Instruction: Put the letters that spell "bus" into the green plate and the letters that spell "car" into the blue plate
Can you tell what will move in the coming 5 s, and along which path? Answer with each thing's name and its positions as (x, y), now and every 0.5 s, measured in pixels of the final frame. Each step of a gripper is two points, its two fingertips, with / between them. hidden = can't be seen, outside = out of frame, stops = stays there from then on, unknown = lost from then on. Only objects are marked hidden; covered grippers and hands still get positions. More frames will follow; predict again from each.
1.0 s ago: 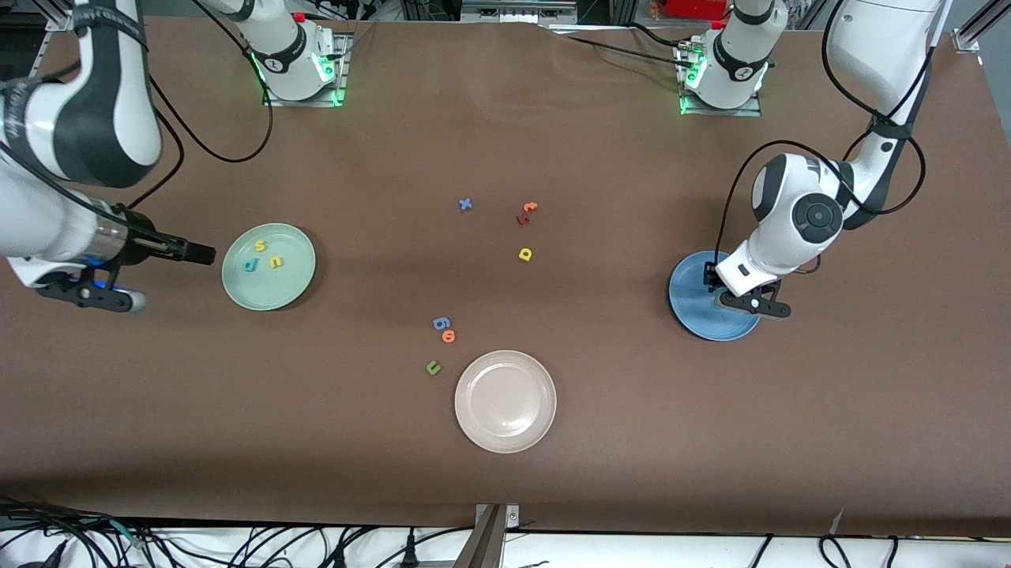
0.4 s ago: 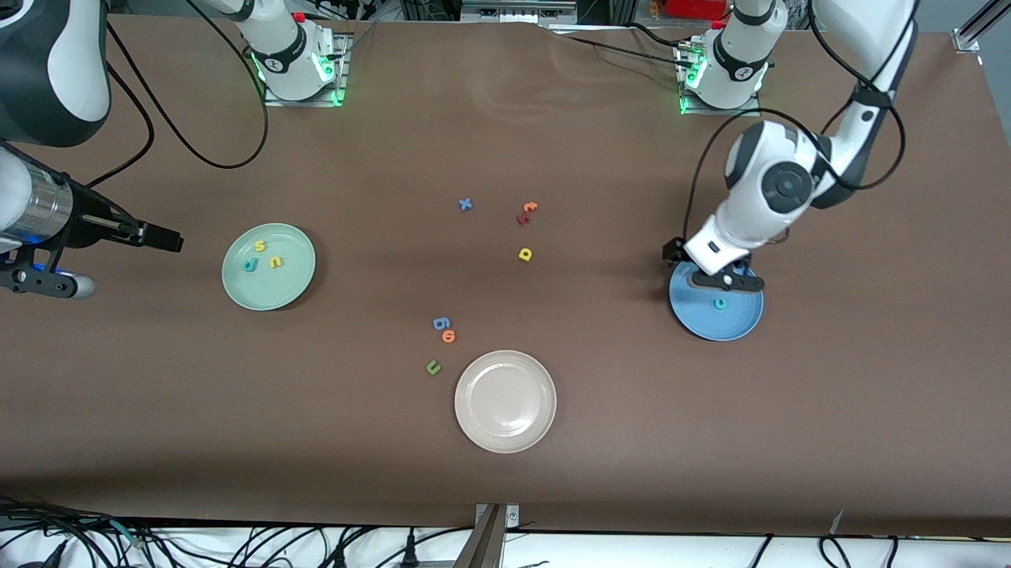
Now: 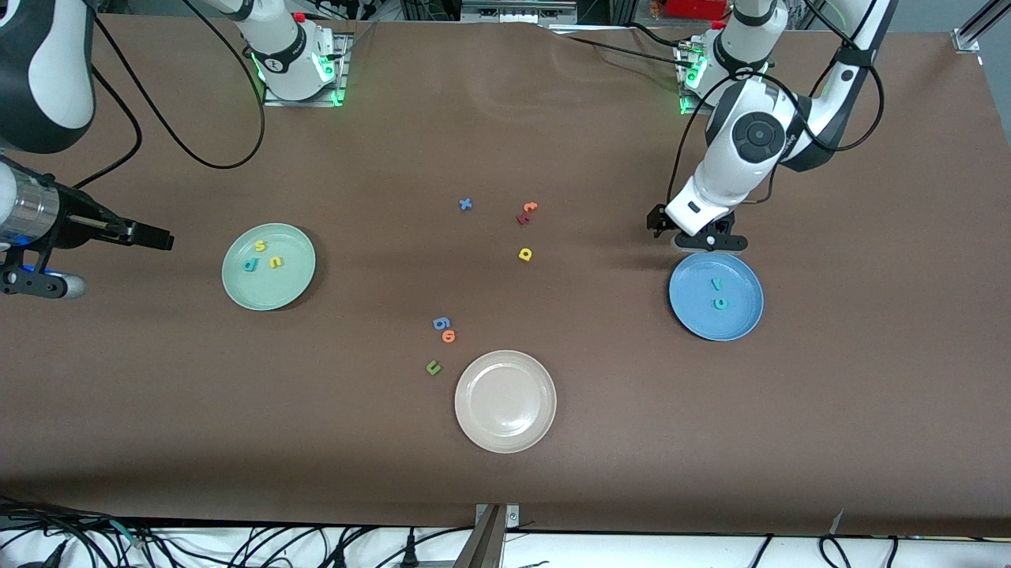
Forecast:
robot's left gripper: (657, 233)/(700, 236) (634, 220)/(676, 221) (572, 217)/(610, 217) (538, 237)/(580, 234) (519, 244)/(560, 241) (509, 252)/(548, 250) (509, 257)/(545, 254) (514, 256)/(537, 254) (517, 256)/(535, 255) (517, 257)/(530, 256) (549, 276)/(563, 277)

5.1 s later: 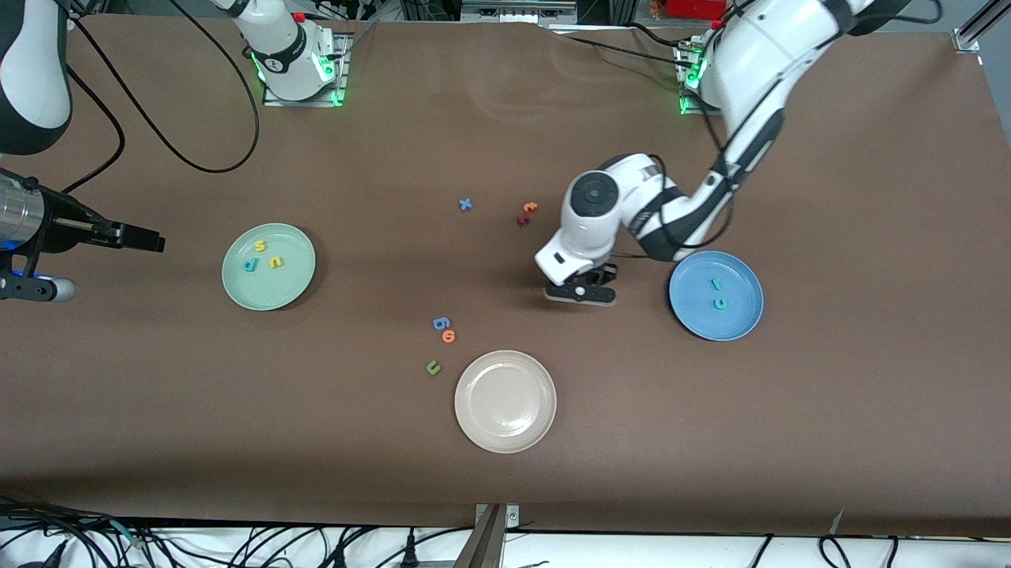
robot's left gripper: (569, 283)/(582, 284) (646, 296)/(660, 301) (707, 305)/(725, 311) (709, 291)/(753, 301) (765, 286)/(815, 290) (778, 286)/(828, 288) (787, 271)/(836, 273) (810, 230)/(863, 236) (842, 154)/(905, 163) (892, 127)/(965, 137) (855, 173)/(918, 185)

